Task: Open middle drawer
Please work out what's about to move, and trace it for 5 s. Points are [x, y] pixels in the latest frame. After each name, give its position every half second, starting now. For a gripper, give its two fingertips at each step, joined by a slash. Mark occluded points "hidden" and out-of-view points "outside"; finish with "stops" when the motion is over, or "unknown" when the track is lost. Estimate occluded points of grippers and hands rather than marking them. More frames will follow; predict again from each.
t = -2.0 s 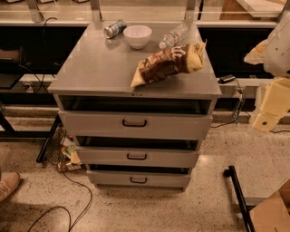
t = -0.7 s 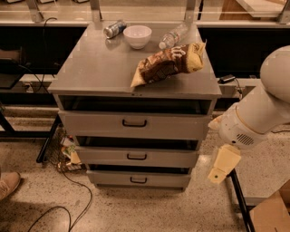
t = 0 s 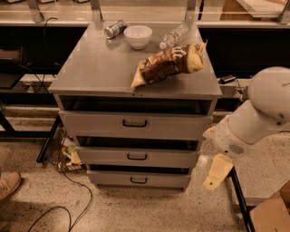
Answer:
robot gripper: [203, 135]/[208, 188] [192, 147]/[197, 196] [188, 151]/[192, 198] [187, 150]/[190, 196] [182, 150]/[182, 190] [179, 149]/[180, 190] [175, 145]/[177, 186] [172, 143]/[173, 181] [170, 143]/[170, 178] [169, 146]/[167, 170] [169, 150]/[167, 166]

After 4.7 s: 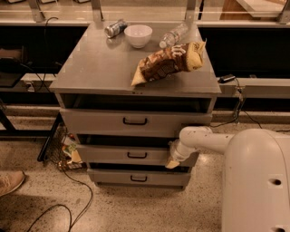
gray drawer with black handle: [137, 152] [137, 154] [137, 156] [137, 157] stops
robot gripper: [169, 147]/[167, 166] [169, 151]/[167, 166] [169, 155]/[168, 169] [169, 156]/[168, 170] [170, 157]/[168, 171] [170, 157]/[168, 172] [170, 158]/[169, 173] [170, 159]/[169, 174] [170, 159]/[169, 174] [172, 155]/[172, 185] [172, 154]/[172, 189]

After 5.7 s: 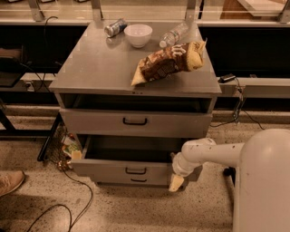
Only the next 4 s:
gray drawer with black handle: [137, 159] [136, 165] [136, 170] [136, 174] [135, 176] [135, 178] stops
robot gripper: [171, 155]/[172, 190] [173, 171]/[172, 191] [176, 184]/[175, 198] [177, 189]/[176, 204] [178, 192]/[176, 209] [179, 194]/[177, 212] [179, 195]/[177, 213] [192, 184]/[187, 218] [204, 174]/[197, 223]

